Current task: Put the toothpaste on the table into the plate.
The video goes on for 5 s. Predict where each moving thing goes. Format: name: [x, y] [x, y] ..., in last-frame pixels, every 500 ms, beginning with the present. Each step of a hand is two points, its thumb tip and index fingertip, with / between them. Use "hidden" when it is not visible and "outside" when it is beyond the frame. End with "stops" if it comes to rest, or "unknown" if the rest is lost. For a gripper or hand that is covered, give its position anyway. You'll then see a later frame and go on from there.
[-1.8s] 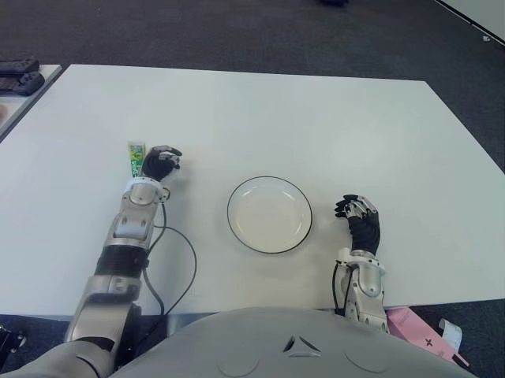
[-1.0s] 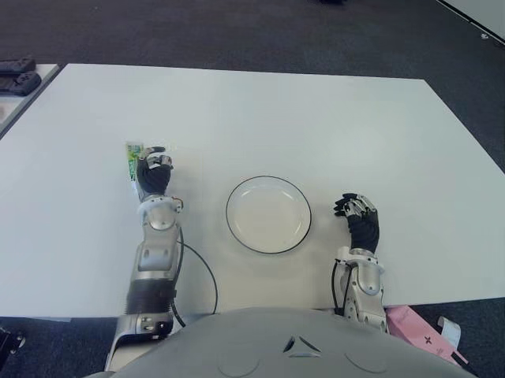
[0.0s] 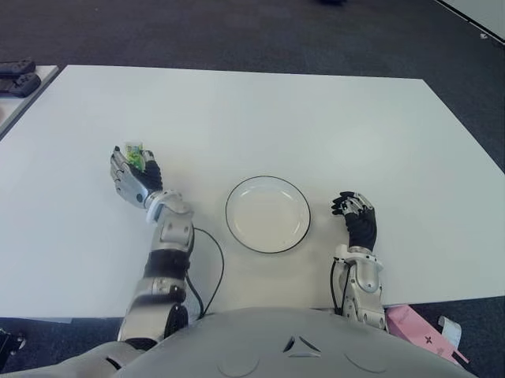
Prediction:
left robot hand: [144, 152]/[117, 147] [135, 148]/[109, 150] [127, 143]/[102, 152] [132, 143]/[103, 150] [143, 145]/[115, 147] [154, 152]/[132, 146] [159, 157]/[140, 146] [161, 159]/[146, 146] [166, 164]/[154, 149] [166, 169]/[155, 153] [164, 168]/[156, 153]

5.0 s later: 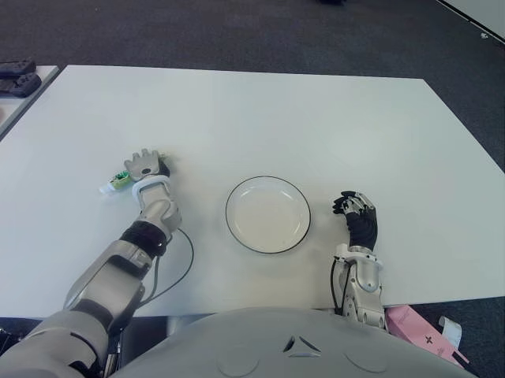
green toothpaste tube: [136, 172] [134, 173] [133, 173] [135, 171] [157, 167] [208, 162] [238, 159] hidden hidden hidden [245, 161]
left robot hand: [164, 168]/[156, 153] [162, 168]/[154, 153] [159, 168]/[152, 154] [159, 165]/[153, 153] [172, 158]/[170, 145] [194, 140]/[198, 127] [218, 134]/[226, 122] [246, 143]/[255, 136] [261, 156]/[273, 150] [251, 155]/[259, 148] [230, 143]/[230, 135]

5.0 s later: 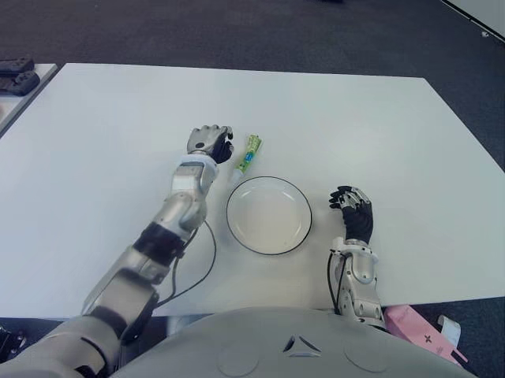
green toothpaste tube: [245, 161] [243, 158] [240, 155] [240, 153] [240, 153] [240, 153] [240, 153] [239, 150] [236, 152] [233, 153] [230, 154]
left robot hand: [230, 143]/[230, 135] [237, 153]/[229, 139] [244, 162]/[227, 144] [250, 162]/[229, 144] [253, 161]/[231, 144] [255, 162]/[234, 144] [255, 165]/[241, 144] [241, 158]/[239, 146] [240, 158]/[237, 146] [236, 159]/[235, 146] [232, 159]/[233, 146]

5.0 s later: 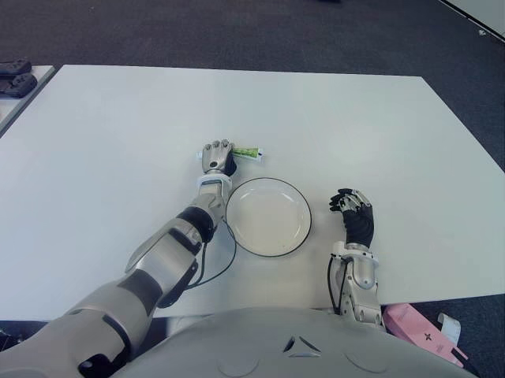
green toothpaste tube: [230, 154] [226, 153] [236, 139] [250, 145] [264, 151] [268, 176] [262, 203] [256, 212] [253, 218] [251, 222] [251, 222]
left robot hand: [232, 159]/[233, 146] [226, 157]/[227, 146] [235, 144]/[238, 133] [248, 149]/[255, 139] [261, 155]/[272, 145] [262, 179]/[275, 170] [257, 202]/[269, 196] [249, 212]/[261, 205] [247, 220]/[265, 199] [251, 228]/[269, 186] [250, 212]/[255, 167]

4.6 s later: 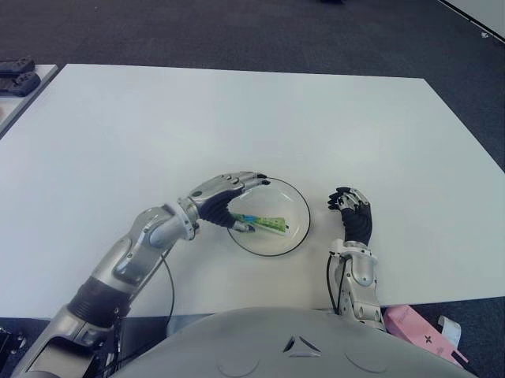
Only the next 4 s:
left robot hand: [254, 229]/[269, 183] [249, 208]/[252, 162] [243, 187]/[234, 142] [238, 165]/[217, 122] [224, 168]/[208, 138] [210, 170]/[198, 154] [204, 176]/[196, 168] [203, 177]/[196, 171] [199, 176]/[195, 172]

